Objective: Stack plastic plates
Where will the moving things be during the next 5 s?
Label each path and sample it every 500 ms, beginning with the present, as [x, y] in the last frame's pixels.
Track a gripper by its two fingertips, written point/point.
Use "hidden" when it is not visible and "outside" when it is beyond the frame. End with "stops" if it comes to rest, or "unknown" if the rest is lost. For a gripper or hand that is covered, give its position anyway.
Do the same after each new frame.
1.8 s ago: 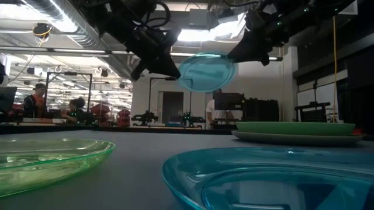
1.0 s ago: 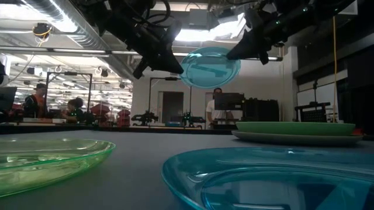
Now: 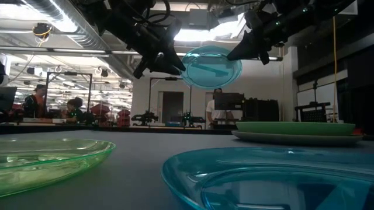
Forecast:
translucent blue plate: [212, 67] [231, 76] [251, 84] [271, 93] [280, 102] [290, 111] hidden hidden hidden hidden hidden
robot's left gripper: [181, 73]/[185, 70] [181, 74]/[185, 70] [180, 75]/[185, 70] [181, 74]/[186, 69] [181, 74]/[186, 69] [181, 74]/[186, 69] [181, 74]/[186, 70] [181, 74]/[186, 70] [181, 74]/[186, 70] [182, 75]/[187, 70] [181, 69]/[185, 62]
robot's right gripper: [229, 61]/[229, 61] [234, 70]/[234, 70] [243, 78]/[243, 78] [277, 90]/[277, 90] [292, 101]/[292, 101] [294, 112]/[294, 112] [295, 115]/[295, 115] [295, 115]/[296, 117] [295, 115]/[297, 117] [290, 114]/[292, 116] [290, 114]/[292, 116]

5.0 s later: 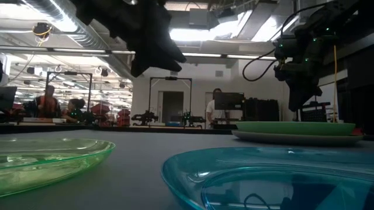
translucent green plate: [42, 163] [42, 163] [42, 163] [42, 163] [42, 163] [42, 163] [49, 159] [67, 150] [84, 140] [127, 129] [181, 114]
robot's left gripper: [181, 69]/[185, 62] [124, 77]/[122, 67] [49, 97]/[41, 88] [47, 110]/[38, 105] [43, 125]/[33, 121] [42, 152]/[32, 153] [40, 153]/[33, 153] [36, 152]/[36, 152] [74, 116]/[74, 116] [129, 108]/[129, 108] [161, 102]/[161, 102]
robot's right gripper: [290, 114]/[292, 116] [290, 114]/[292, 116] [290, 114]/[292, 116] [290, 114]/[292, 116] [290, 114]/[292, 116] [290, 114]/[292, 116] [290, 114]/[292, 116] [290, 114]/[292, 116] [290, 114]/[292, 116] [277, 106]/[279, 109] [254, 92]/[256, 95]

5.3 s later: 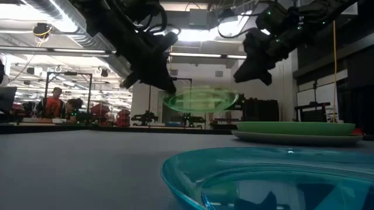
translucent green plate: [201, 100] [204, 92] [207, 88] [212, 82] [213, 82] [214, 82] [219, 83] [238, 95] [265, 102] [284, 108] [291, 113]
robot's left gripper: [175, 92]/[175, 92] [179, 86]/[179, 86] [181, 83]/[181, 83] [185, 79]/[185, 79] [185, 79]/[185, 79] [184, 80]/[187, 78] stops
robot's right gripper: [235, 81]/[236, 84] [221, 71]/[222, 75] [221, 73]/[223, 77] [223, 75]/[224, 79] [223, 77]/[223, 77] [223, 77]/[223, 77] [225, 78]/[225, 78] [239, 93]/[239, 93] [264, 106]/[264, 106] [281, 111]/[281, 111] [285, 115]/[285, 115]

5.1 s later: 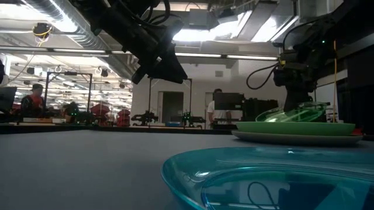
robot's right gripper: [285, 116]/[285, 116] [288, 118]/[288, 118] [288, 118]/[288, 118] [286, 116]/[290, 120] [287, 116]/[290, 120] [283, 122]/[286, 124] [265, 111]/[266, 115] [257, 92]/[253, 98] [299, 79]/[286, 87] [305, 71]/[296, 83] [324, 44]/[316, 62]

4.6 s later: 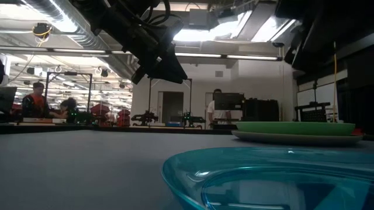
translucent blue plate: [277, 183] [277, 183] [277, 183] [277, 183] [277, 183] [277, 183] [277, 183] [277, 183] [277, 183] [282, 183] [295, 168]
robot's left gripper: [183, 82]/[186, 79] [183, 82]/[186, 79] [183, 82]/[186, 79] [183, 82]/[187, 79] [185, 78]/[188, 75] [185, 74]/[188, 70] [185, 70]/[188, 66] stops
robot's right gripper: [306, 64]/[297, 77] [324, 35]/[315, 54] [330, 48]/[321, 67] [364, 66]/[348, 86] [328, 65]/[323, 84] [309, 106]/[307, 123] [313, 145]/[311, 158] [322, 166]/[318, 178] [325, 176]/[321, 188] [323, 185]/[323, 186] [325, 182]/[325, 182]

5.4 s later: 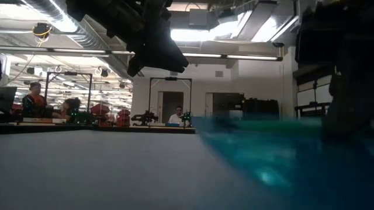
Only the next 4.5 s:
translucent blue plate: [306, 156] [289, 58] [284, 55] [286, 78] [288, 102] [289, 103] [291, 104] [293, 104] [293, 106] [293, 112]
robot's right gripper: [322, 150]/[322, 151] [280, 87]/[280, 87] [279, 68]/[279, 68] [286, 82]/[286, 82] [290, 96]/[290, 96] [291, 100]/[291, 100] [290, 100]/[290, 100] [291, 100]/[291, 100] [291, 100]/[291, 100] [291, 111]/[291, 111]

